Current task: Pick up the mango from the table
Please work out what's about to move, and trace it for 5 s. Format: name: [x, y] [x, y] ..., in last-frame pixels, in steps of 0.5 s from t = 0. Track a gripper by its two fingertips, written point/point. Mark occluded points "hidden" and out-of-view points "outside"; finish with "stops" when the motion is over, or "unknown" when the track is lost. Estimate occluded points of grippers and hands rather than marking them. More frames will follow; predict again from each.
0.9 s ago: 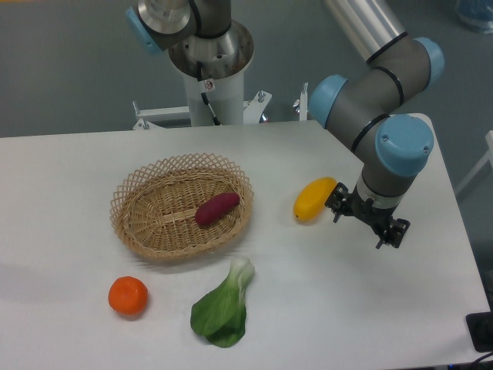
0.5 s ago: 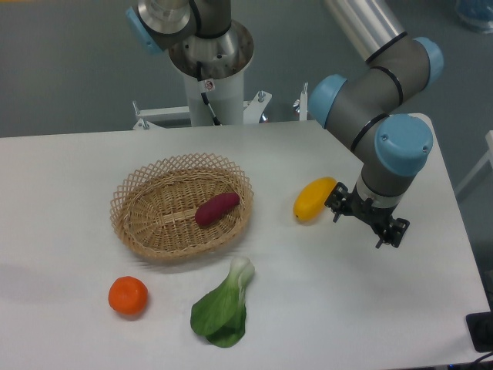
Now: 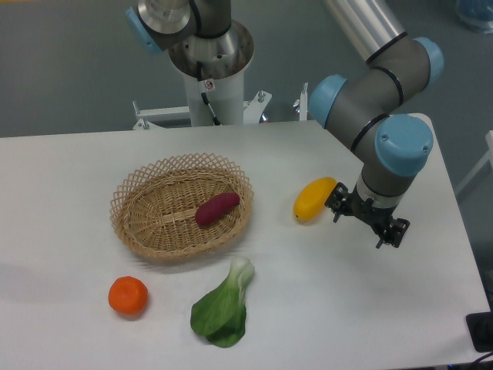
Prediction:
yellow mango: [315, 199] [315, 199] [315, 199] [315, 199] [315, 199] [315, 199] [315, 199] [315, 199] [319, 198] [330, 201] [344, 209]
gripper: [378, 243]/[339, 220] [372, 238]/[334, 215] [341, 214]/[310, 188] [333, 218]/[303, 193] [329, 215]/[300, 190] [323, 214]/[294, 189] [318, 217]/[287, 194] [319, 215]/[291, 195] [319, 211]/[302, 199] [330, 215]/[314, 204] [347, 225]/[327, 212]

